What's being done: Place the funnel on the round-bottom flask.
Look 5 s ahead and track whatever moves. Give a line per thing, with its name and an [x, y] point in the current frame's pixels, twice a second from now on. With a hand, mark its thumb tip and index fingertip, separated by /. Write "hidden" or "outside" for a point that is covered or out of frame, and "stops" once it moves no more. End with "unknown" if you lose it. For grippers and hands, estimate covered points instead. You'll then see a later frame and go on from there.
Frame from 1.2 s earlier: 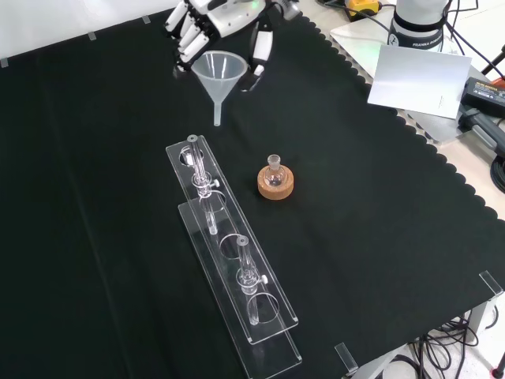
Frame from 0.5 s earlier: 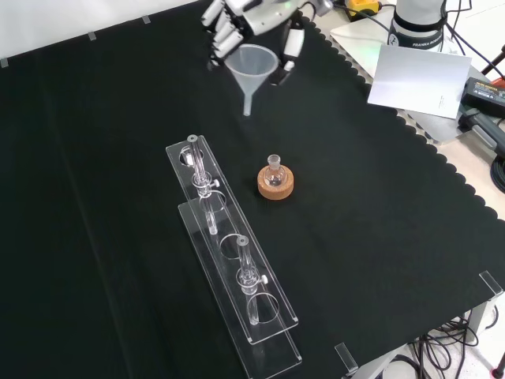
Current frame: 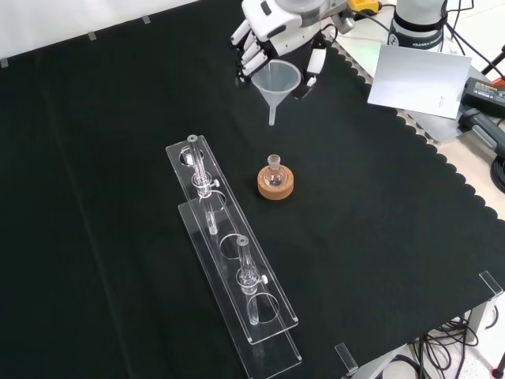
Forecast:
translucent plastic funnel: [275, 84] [276, 108] [274, 122] [272, 127] [271, 133] [271, 137] [270, 140] stops
white five-fingered robot hand: [298, 95]/[242, 82] [299, 117]/[244, 108] [297, 129]/[242, 122] [296, 133]/[241, 127] [295, 139]/[240, 134] [295, 144]/[240, 138] [294, 146]/[241, 142] [296, 147]/[242, 143] [295, 147]/[241, 144] stops

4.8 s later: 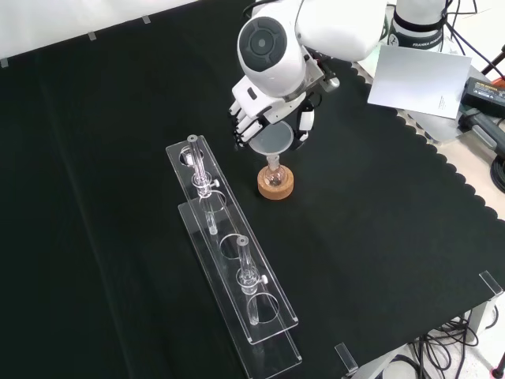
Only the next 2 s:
white five-fingered robot hand: [295, 147]/[239, 146] [297, 150]/[241, 149] [300, 153]/[240, 153] [304, 151]/[234, 150] [307, 150]/[234, 145]

